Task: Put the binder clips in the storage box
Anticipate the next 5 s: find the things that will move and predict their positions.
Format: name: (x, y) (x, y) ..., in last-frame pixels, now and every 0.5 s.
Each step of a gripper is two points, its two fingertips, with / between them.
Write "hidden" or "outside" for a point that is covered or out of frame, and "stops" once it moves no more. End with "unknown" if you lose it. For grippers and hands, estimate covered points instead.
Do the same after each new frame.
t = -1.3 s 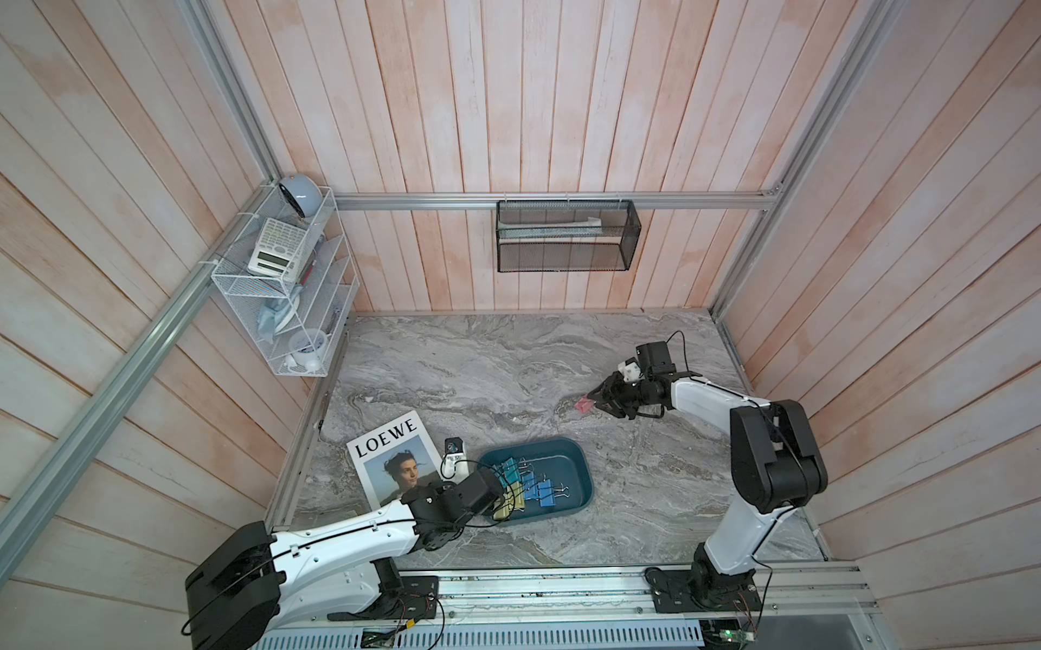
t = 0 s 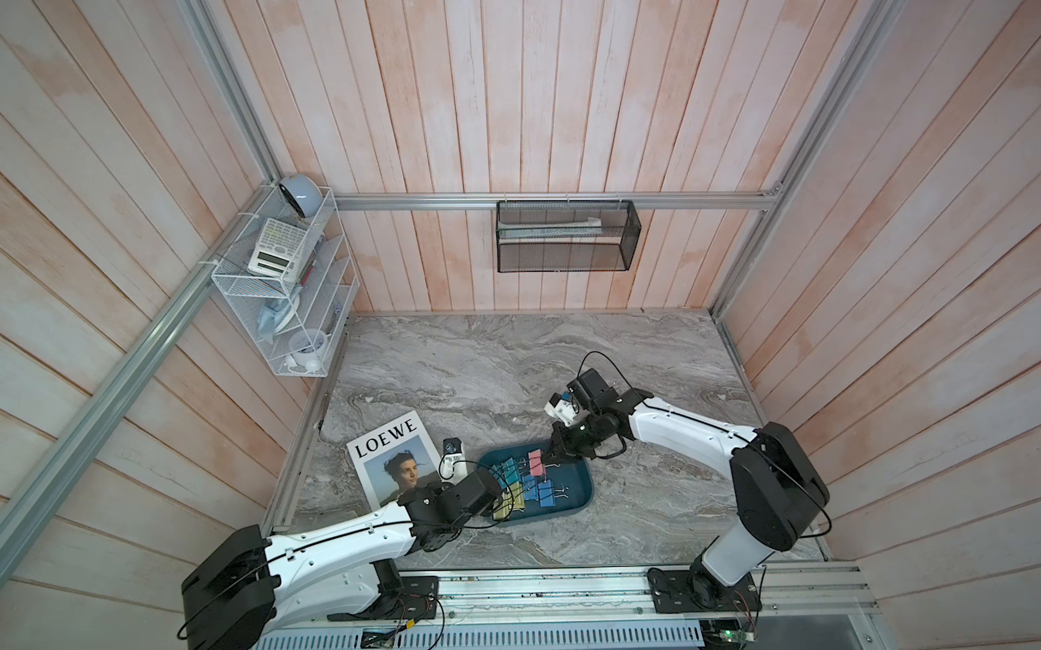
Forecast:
pink binder clip: hidden hidden hidden hidden (607, 398) (607, 398) (605, 396) (600, 405) (562, 454) (553, 450) (546, 456)
right gripper: (547, 463)/(542, 455) (538, 465)/(534, 457) (530, 466)/(525, 458) (597, 401)/(592, 395) (620, 390)/(615, 383) (613, 387)/(608, 380) (613, 387)/(608, 380) (610, 398)/(605, 390) (570, 455)/(566, 440) (562, 452)/(557, 438) (556, 459)/(555, 444)

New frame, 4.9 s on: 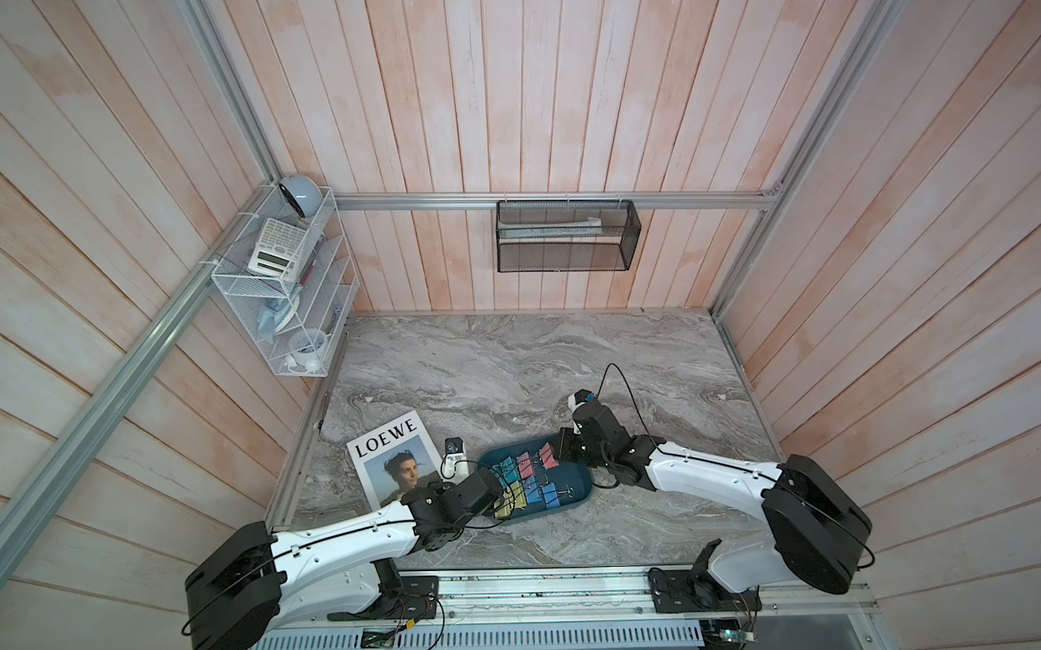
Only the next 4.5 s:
LOEWE magazine: (398, 465) (398, 465) (398, 465) (398, 465) (398, 465) (398, 465) (393, 461) (379, 450) (384, 466) (384, 466)
left gripper: (503, 487)/(494, 476) (504, 486)/(496, 474) (506, 483)/(498, 471) (493, 484)/(485, 473) (509, 541)/(506, 525) (512, 531)/(507, 517) (507, 503)/(499, 491) (486, 457)/(478, 444) (436, 401)/(421, 393) (416, 416)/(395, 414)
right gripper: (558, 458)/(556, 444) (550, 461)/(548, 445) (561, 457)/(560, 440) (612, 447)/(608, 429) (603, 453)/(602, 439) (589, 465)/(587, 452) (587, 478)/(586, 464) (616, 440)/(615, 419) (649, 418)/(654, 398) (656, 421)/(667, 408)

